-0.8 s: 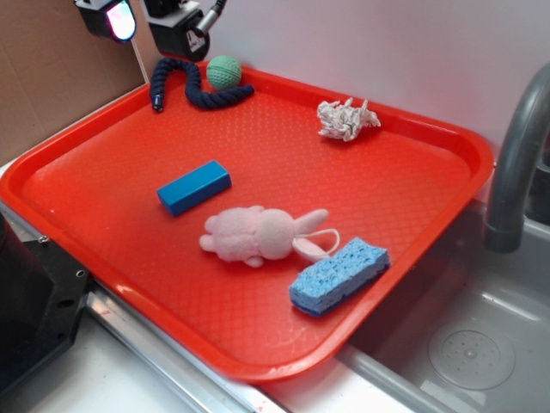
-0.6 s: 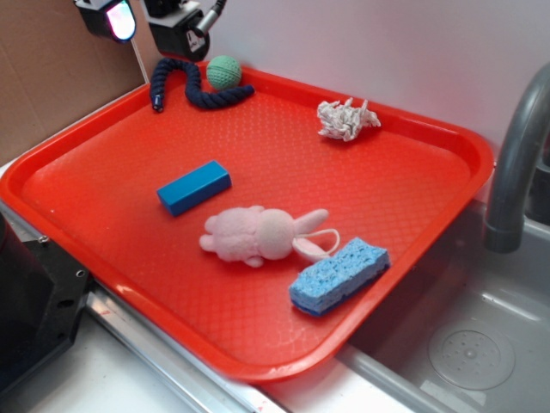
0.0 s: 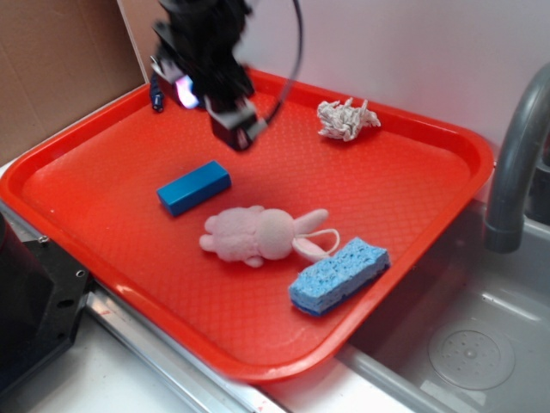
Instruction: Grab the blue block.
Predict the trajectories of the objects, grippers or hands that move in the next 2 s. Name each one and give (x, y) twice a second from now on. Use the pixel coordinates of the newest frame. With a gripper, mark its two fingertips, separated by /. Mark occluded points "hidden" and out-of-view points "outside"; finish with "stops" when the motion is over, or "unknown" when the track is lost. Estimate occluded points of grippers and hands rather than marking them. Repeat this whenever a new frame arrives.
blue rectangular block: (194, 188) (194, 188) (194, 188) (196, 186) (160, 113)
robot's right gripper: (187, 106)/(232, 138) (175, 161)/(215, 191) (161, 165)/(198, 186) (192, 185)/(222, 204) (148, 112)/(186, 123)

